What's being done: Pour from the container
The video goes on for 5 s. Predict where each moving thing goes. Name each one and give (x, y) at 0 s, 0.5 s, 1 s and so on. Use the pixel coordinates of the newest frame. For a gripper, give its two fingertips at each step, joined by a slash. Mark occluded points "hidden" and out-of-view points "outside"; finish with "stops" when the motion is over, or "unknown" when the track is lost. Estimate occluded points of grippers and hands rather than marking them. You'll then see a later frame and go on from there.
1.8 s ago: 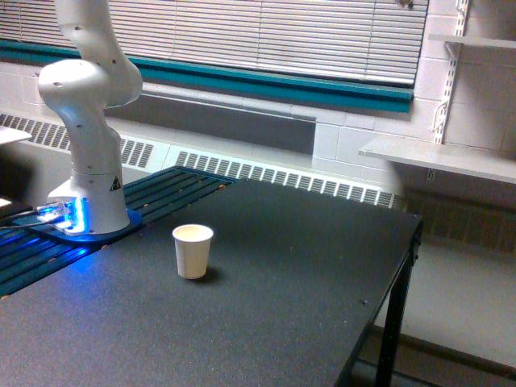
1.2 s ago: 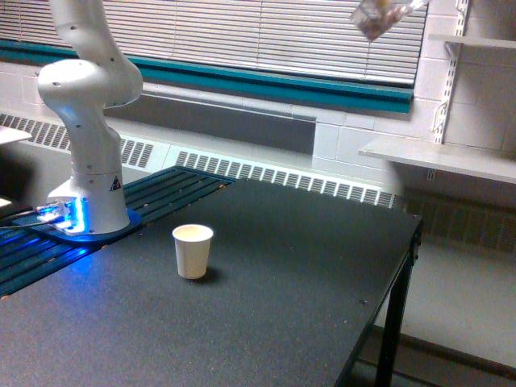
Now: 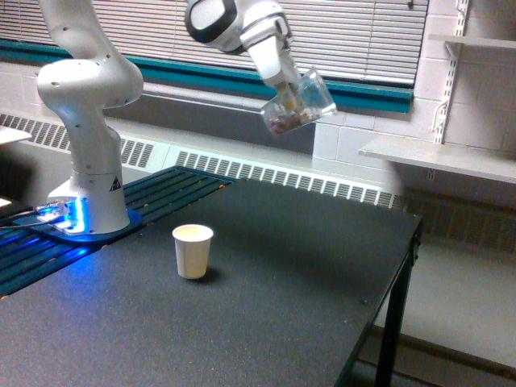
clear plastic jar: (298, 103) (265, 123) (241, 137) (224, 145) (212, 148) (199, 151) (189, 151) (184, 152) (184, 151) (183, 152) (177, 154)
small pink and white candies: (283, 124) (250, 141) (226, 153) (209, 158) (196, 160) (182, 161) (172, 160) (166, 159) (168, 157) (167, 158) (163, 160)
gripper: (298, 113)/(299, 113) (265, 132)/(266, 132) (239, 148)/(240, 148) (225, 151)/(226, 151) (212, 154)/(214, 154) (199, 159)/(201, 160) (189, 158)/(191, 159) (183, 159)/(185, 159) (184, 157)/(185, 157) (183, 158)/(185, 158) (177, 158)/(178, 159)

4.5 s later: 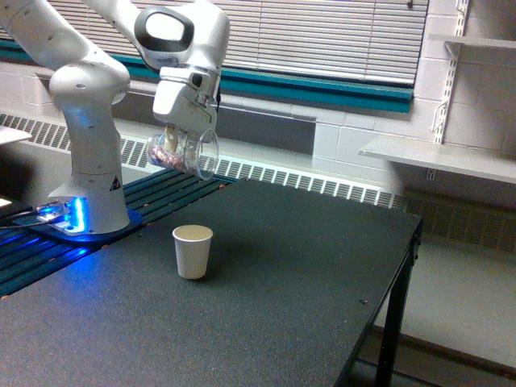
clear plastic jar: (183, 152) (177, 154) (173, 156) (170, 157) (170, 157) (167, 157) (162, 157) stops
small pink and white candies: (167, 158) (163, 160) (162, 163) (164, 166) (164, 166) (163, 167) (163, 170) (183, 187) (186, 186) hidden hidden
gripper: (183, 158)/(185, 158) (177, 158)/(178, 159) (171, 161)/(173, 161) (169, 162)/(171, 163) (169, 161)/(171, 162) (166, 161)/(168, 162) (160, 160)/(162, 161) stops

